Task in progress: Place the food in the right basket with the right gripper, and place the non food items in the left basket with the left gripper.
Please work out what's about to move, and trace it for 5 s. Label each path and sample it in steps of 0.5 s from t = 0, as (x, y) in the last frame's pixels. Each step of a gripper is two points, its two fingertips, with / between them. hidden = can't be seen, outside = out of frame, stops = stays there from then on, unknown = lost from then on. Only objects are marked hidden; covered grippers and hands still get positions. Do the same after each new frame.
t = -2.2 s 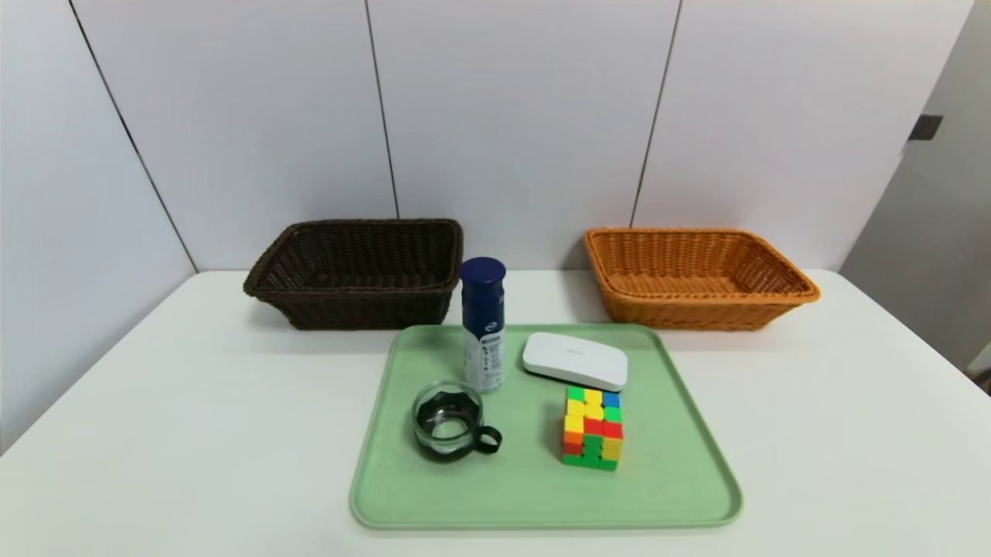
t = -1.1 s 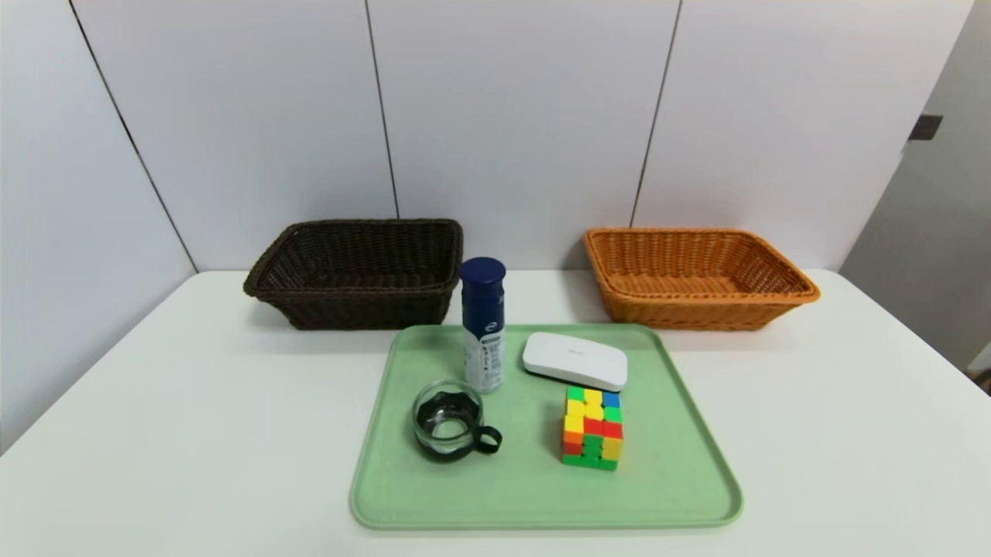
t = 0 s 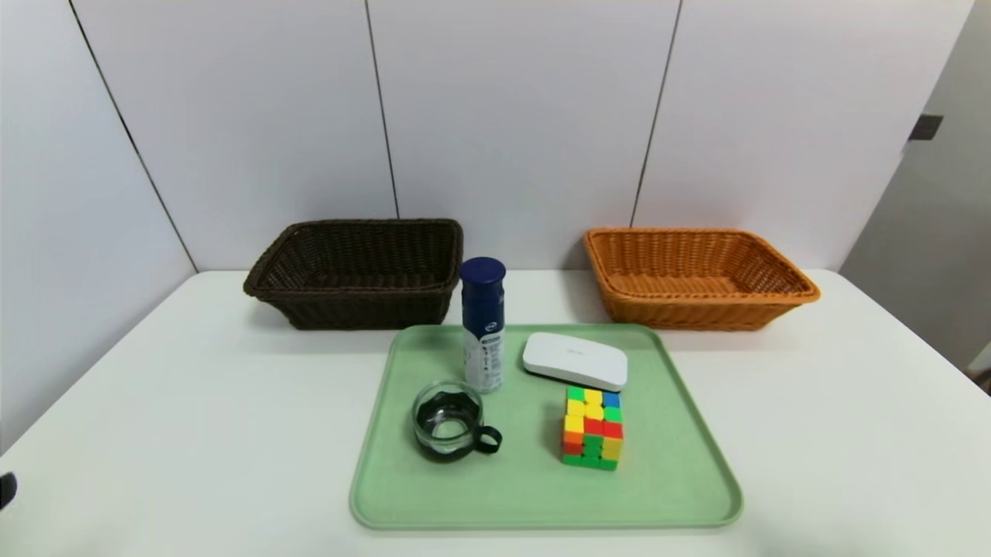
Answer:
robot's left gripper: outside/(9, 468) (5, 353)/(120, 353) (140, 354)/(227, 363) (245, 350)/(335, 362) (327, 371)/(420, 368) (338, 379)/(428, 376) (352, 393)/(440, 395) (370, 396)/(456, 401) (378, 402)/(462, 409) (382, 408)/(465, 415) (394, 411)/(453, 416)
robot's right gripper: outside (925, 350)/outside (853, 375)/(949, 363) (793, 390)/(879, 368) (788, 393)/(874, 375) (796, 391)/(885, 374) (802, 386)/(891, 370) stops

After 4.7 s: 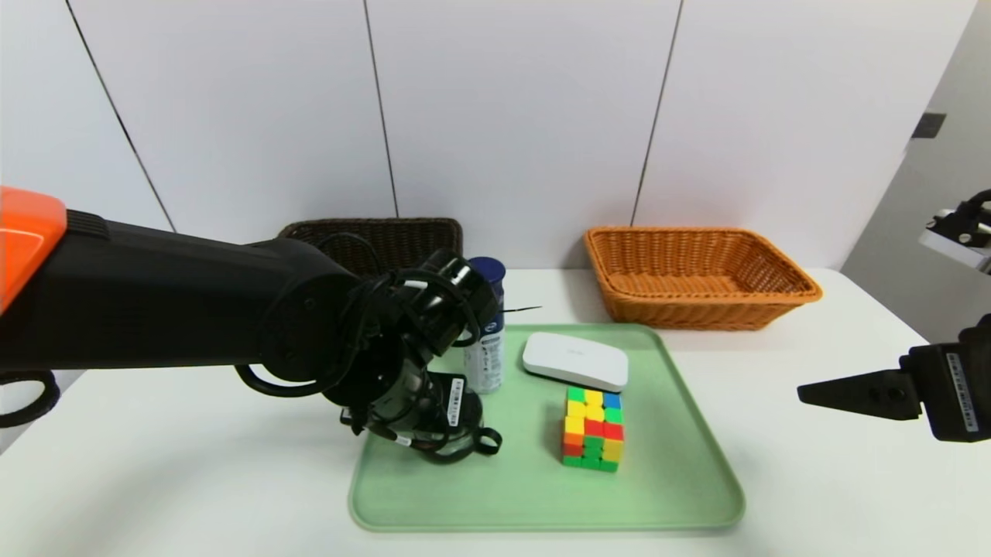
glass cup with black handle: (449, 422) (449, 422) (448, 419) (426, 396) (364, 305) (335, 229) (352, 226) (349, 246) (346, 264) (349, 271) (350, 272)
robot's left gripper: (383, 409)/(465, 417) (402, 411)/(445, 415) (421, 412)/(425, 412) (397, 389)/(401, 390) (321, 277)/(326, 277) (299, 221)/(303, 221) (329, 217)/(332, 217) (318, 245)/(321, 245) (324, 262)/(327, 262) (309, 262)/(340, 260) (277, 221)/(333, 217)
robot's right gripper: (807, 383)/(898, 374) (807, 382)/(897, 373) (807, 383)/(897, 374) (809, 385)/(900, 377) (814, 385)/(905, 377) (830, 382)/(920, 371) (866, 373)/(951, 356) stops

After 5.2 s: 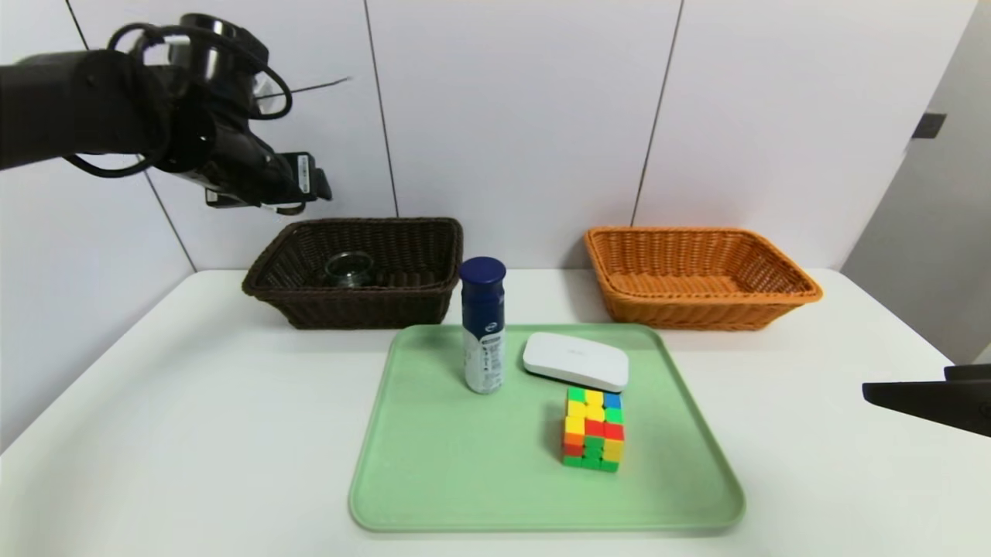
robot's left gripper: (262, 199)/(327, 193) (264, 219)/(336, 202) (244, 319)/(322, 318) (190, 403)/(256, 445) (176, 429)/(220, 510) (190, 420)/(239, 493) (202, 414)/(255, 478) stops
robot's right gripper: (872, 378)/(957, 362) (876, 381)/(961, 364) (872, 386)/(956, 366) (742, 359)/(813, 321) (608, 328)/(676, 294) (518, 306)/(587, 275) (479, 304)/(547, 273) (452, 308)/(520, 277) (444, 301)/(510, 272) (453, 310)/(518, 282) (451, 314)/(516, 286)

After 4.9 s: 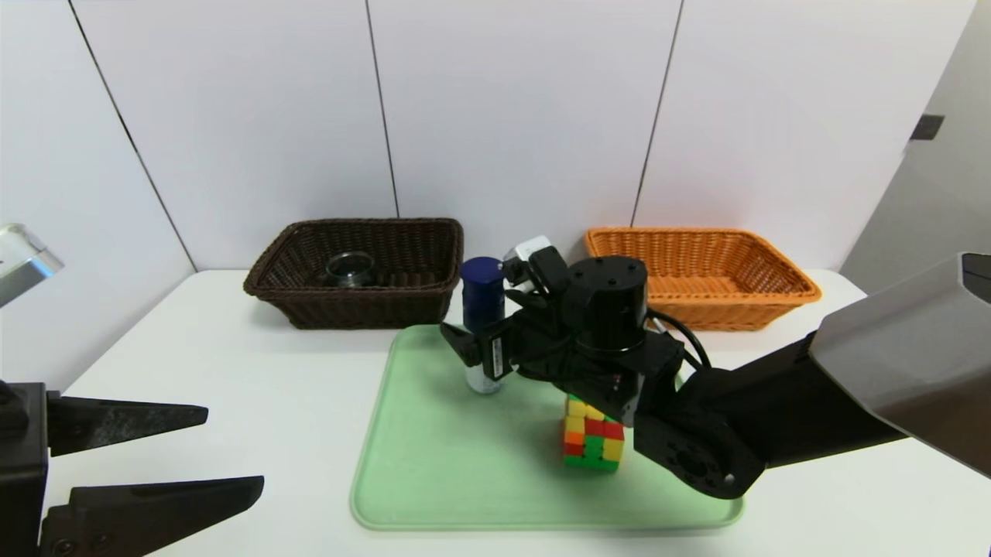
blue and white spray can: (483, 325) (483, 325) (484, 317) (485, 310) (531, 263) (588, 206) (646, 150) (706, 158) (724, 200) (720, 211) (705, 226)
robot's left gripper: (202, 416)/(257, 478) (204, 420)/(259, 483) (204, 422)/(260, 484) (204, 422)/(260, 485) (203, 420)/(259, 482) (201, 406)/(258, 465) (206, 398)/(262, 455) (206, 397)/(263, 453) (216, 390)/(274, 443) (223, 392)/(283, 443) (226, 395)/(286, 444)
robot's right gripper: (452, 315)/(517, 287) (462, 311)/(507, 291) (469, 304)/(498, 292) (468, 287)/(497, 277) (474, 262)/(504, 252) (519, 209)/(550, 201) (628, 116)/(660, 114) (699, 130)/(731, 129) (717, 173)/(746, 172) (718, 185)/(747, 185) (701, 204)/(728, 204)

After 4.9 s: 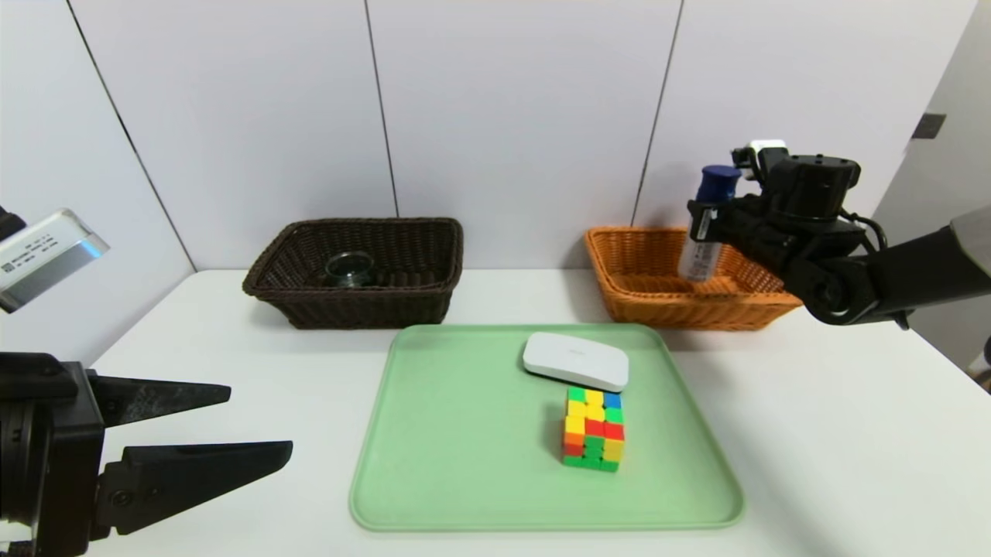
robot's left gripper: (225, 394)/(286, 443) (225, 397)/(286, 445) (225, 396)/(286, 443) (220, 392)/(283, 438) (214, 371)/(280, 412) (238, 343)/(307, 375) (313, 315)/(389, 335) (427, 320)/(516, 345) (500, 339)/(595, 377) (575, 345)/(667, 413) (599, 357)/(650, 452)
robot's right gripper: (705, 200)/(732, 199) (693, 211)/(724, 211) (684, 214)/(734, 213) (700, 208)/(762, 206) (750, 195)/(827, 191) (832, 195)/(925, 192) (886, 232)/(986, 235) (886, 235)/(985, 245) (878, 252)/(976, 261) (877, 257)/(975, 265) (881, 273)/(980, 280)

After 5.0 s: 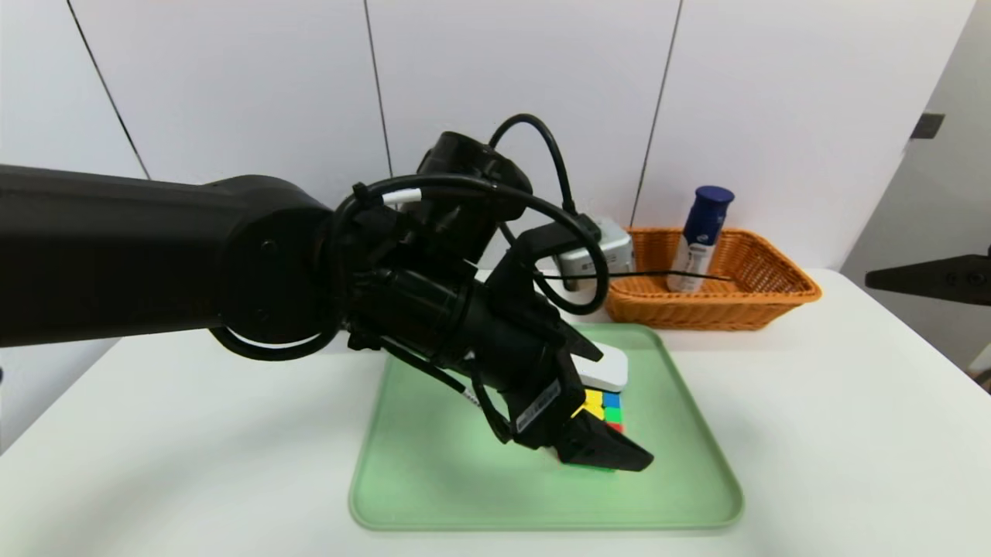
Rubik's cube: (593, 429) (593, 429) (593, 429) (593, 429) (593, 429) (593, 429) (593, 429) (593, 429) (595, 430) (581, 413) (505, 326)
robot's left gripper: (599, 357)/(650, 452) (593, 378)/(622, 469) (586, 373)/(619, 455) (587, 370)/(622, 450) (589, 375)/(624, 457) (601, 382)/(637, 467) (597, 386)/(631, 470) (593, 395)/(626, 479) (597, 409)/(618, 462) (599, 397)/(619, 445) (523, 298)/(545, 334)
robot's right gripper: (881, 273)/(980, 280) (881, 290)/(980, 296) (880, 295)/(979, 300) (881, 302)/(980, 308) (882, 307)/(981, 313) (881, 312)/(980, 318) (884, 318)/(984, 324) (885, 318)/(985, 324) (885, 318)/(984, 324) (885, 317)/(985, 323) (892, 315)/outside

